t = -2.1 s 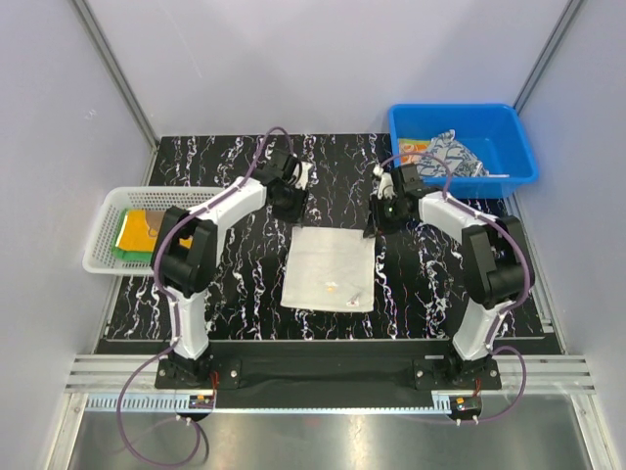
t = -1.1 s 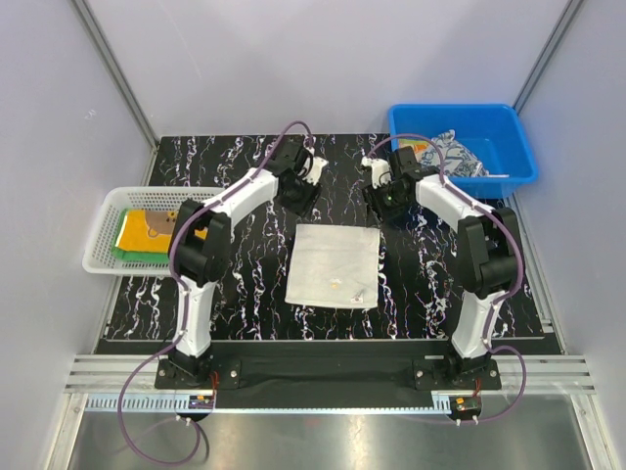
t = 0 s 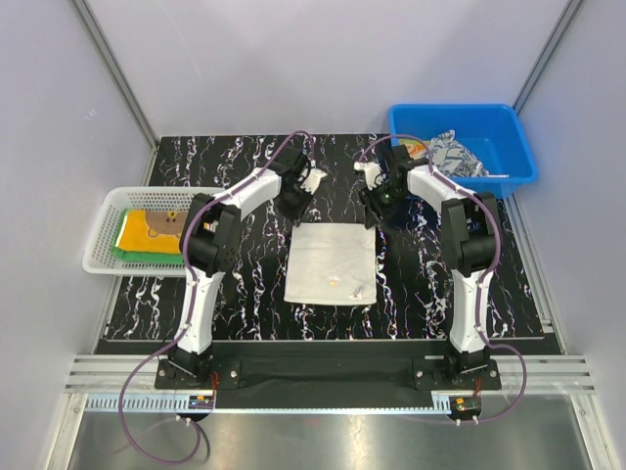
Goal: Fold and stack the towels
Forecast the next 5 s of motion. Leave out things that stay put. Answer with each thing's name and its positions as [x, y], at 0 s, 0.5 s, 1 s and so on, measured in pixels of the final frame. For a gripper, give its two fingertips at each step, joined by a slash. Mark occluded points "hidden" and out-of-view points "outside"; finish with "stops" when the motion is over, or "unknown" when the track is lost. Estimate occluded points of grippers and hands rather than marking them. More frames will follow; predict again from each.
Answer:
robot's left gripper: [297, 224]/[298, 224] [281, 221]/[290, 225] [283, 209]/[292, 214] [282, 219]/[289, 223] [287, 225]/[288, 226] [287, 224]/[287, 224] [284, 211]/[284, 211] [280, 229]/[280, 229] [282, 255]/[282, 255] [282, 271]/[282, 271] [280, 277]/[284, 280]
robot's right gripper: [367, 227]/[374, 222] [362, 227]/[367, 223] [362, 228]/[364, 226] [362, 226]/[364, 224] [363, 225]/[364, 225] [364, 222]/[364, 222] [367, 212]/[367, 212] [368, 231]/[368, 231] [371, 254]/[371, 254] [370, 268]/[370, 268] [370, 274]/[374, 271]

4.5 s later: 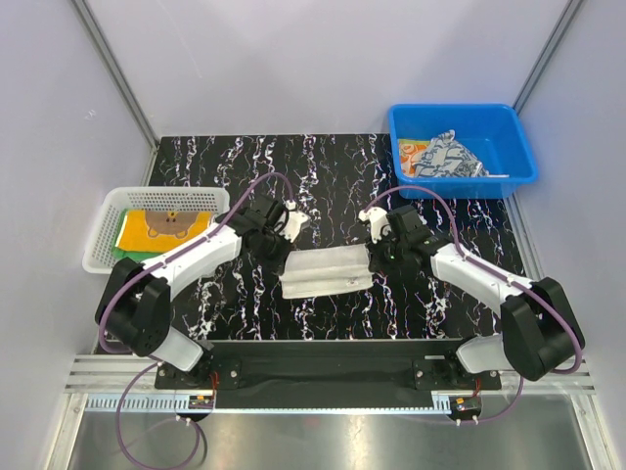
robot's left gripper: [282, 272]/[282, 272] [280, 277]/[284, 280] [288, 273]/[295, 276] [277, 282]/[289, 284] [283, 290]/[293, 290] [285, 275]/[295, 274] [286, 293]/[294, 293] [278, 268]/[289, 266] [275, 274]/[284, 273] [276, 262]/[286, 261] [274, 257]/[285, 257]
robot's right gripper: [371, 268]/[371, 268] [370, 274]/[375, 271] [361, 263]/[365, 262] [366, 275]/[371, 275] [359, 282]/[363, 282] [358, 279]/[362, 280] [342, 283]/[344, 283] [324, 294]/[326, 294] [336, 279]/[338, 279] [355, 256]/[355, 256] [360, 253]/[360, 253]

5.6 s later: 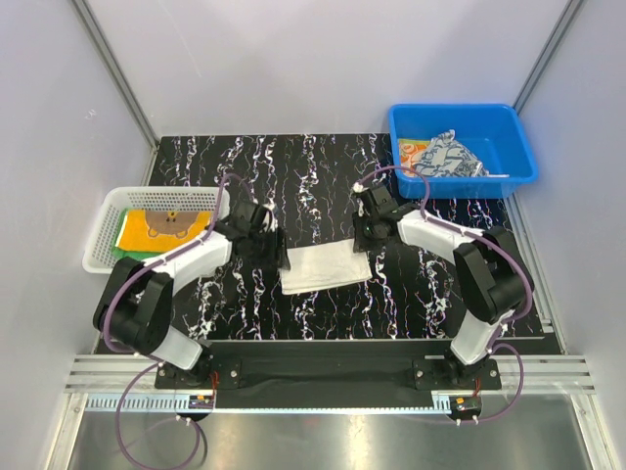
white towel: [324, 266] [324, 266] [326, 265] [283, 252] [233, 237] [194, 229] [175, 228] stops
blue patterned towel: [450, 159] [450, 159] [450, 159] [450, 159] [450, 159] [450, 159] [450, 159] [450, 159] [450, 159] [450, 159] [450, 144]
robot's left gripper: [272, 267]/[289, 267] [276, 274]/[292, 272] [288, 271]/[292, 271] [268, 243]/[268, 243] [199, 226]/[199, 226] [153, 214]/[153, 214] [129, 214]/[147, 217] [153, 172]/[191, 170] [237, 197]/[271, 204] [241, 194]/[274, 200] [244, 195]/[276, 201]
robot's right gripper: [356, 250]/[358, 250] [352, 234]/[358, 234] [353, 234]/[359, 233] [354, 232]/[360, 232] [353, 235]/[359, 234] [349, 232]/[355, 231] [348, 232]/[355, 230] [342, 198]/[368, 196] [419, 141]/[448, 146] [454, 159]/[476, 164] [459, 146]/[459, 146]

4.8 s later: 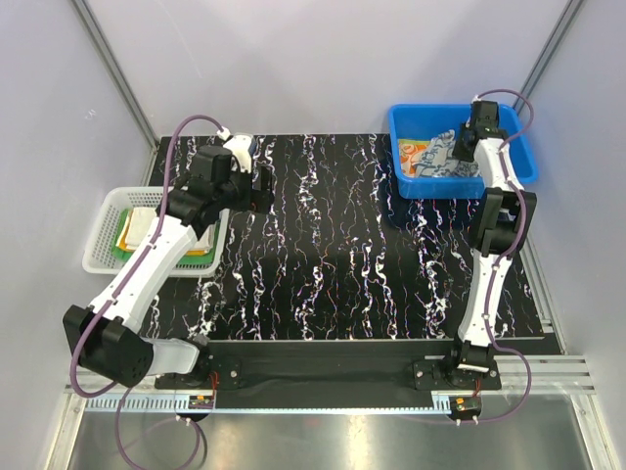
blue patterned towel: [450, 159] [451, 122] [419, 141] [345, 249] [319, 289] [319, 289] [324, 290] [322, 287] stops
robot's left gripper: [241, 192]/[274, 198] [249, 198]/[281, 203] [250, 198]/[280, 202] [234, 217]/[264, 221] [270, 236]/[290, 238] [278, 278]/[295, 282] [304, 295]/[322, 298] [317, 198]/[337, 204] [325, 209]/[342, 218] [334, 208]/[349, 216] [349, 213]/[349, 213]
robot's right gripper: [458, 158]/[458, 158] [466, 98]/[466, 98] [424, 91]/[424, 91] [340, 260]/[351, 258] [359, 220]/[372, 221] [393, 246]/[405, 251] [410, 263]/[417, 267] [399, 255]/[401, 256] [405, 244]/[412, 248] [413, 255]/[420, 260] [409, 247]/[409, 247]

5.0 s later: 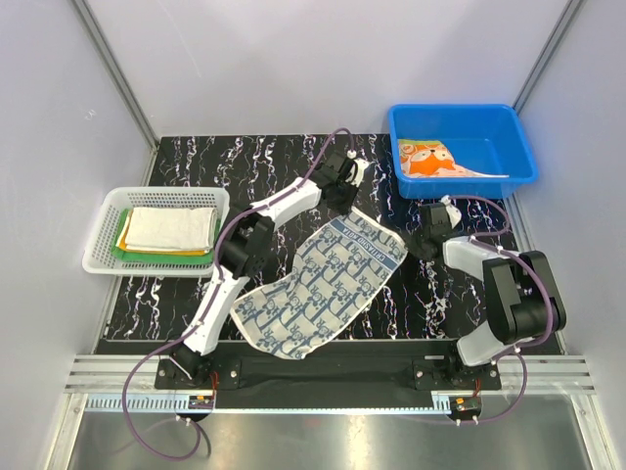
blue patterned towel: [320, 286] [313, 262] [318, 225] [318, 233] [316, 248] [315, 254] stops
robot's left gripper: [348, 212]/[349, 213] [316, 191]/[316, 191] [295, 145]/[295, 145] [290, 173]/[290, 173] [281, 203]/[281, 203] [276, 243]/[278, 244] [264, 252]/[275, 253] [263, 266]/[274, 266] [265, 272]/[276, 272] stops
robot's right gripper: [410, 248]/[410, 248] [389, 194]/[389, 194] [371, 137]/[371, 137] [369, 170]/[369, 170] [356, 211]/[356, 211] [351, 255]/[351, 255] [355, 273]/[360, 273] stops

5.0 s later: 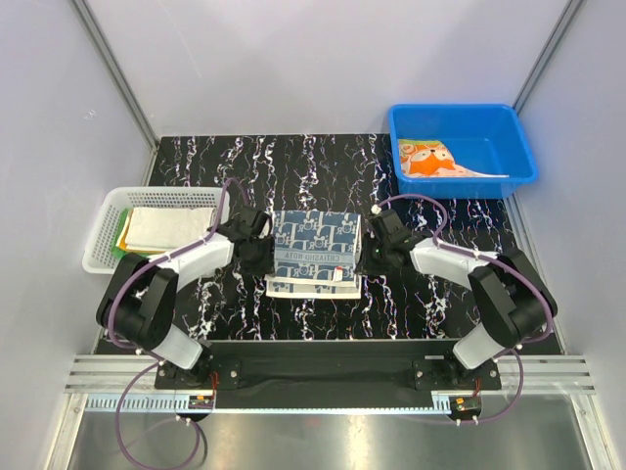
robot's left gripper: [262, 274]/[274, 273] [268, 273]/[270, 273] [271, 274]/[271, 274] [273, 267]/[273, 267] [273, 269]/[273, 269] [274, 269]/[274, 269] [274, 269]/[274, 269] [275, 270]/[275, 270] [276, 264]/[276, 264] [278, 264]/[278, 264] [281, 264]/[281, 264]
robot's right gripper: [357, 271]/[359, 272] [355, 273]/[357, 273] [352, 272]/[356, 273] [355, 264]/[355, 264] [356, 262]/[356, 262] [354, 269]/[357, 270] [356, 270]/[358, 270] [355, 269]/[355, 269] [357, 258]/[357, 258] [359, 265]/[359, 265] [361, 264]/[361, 264]

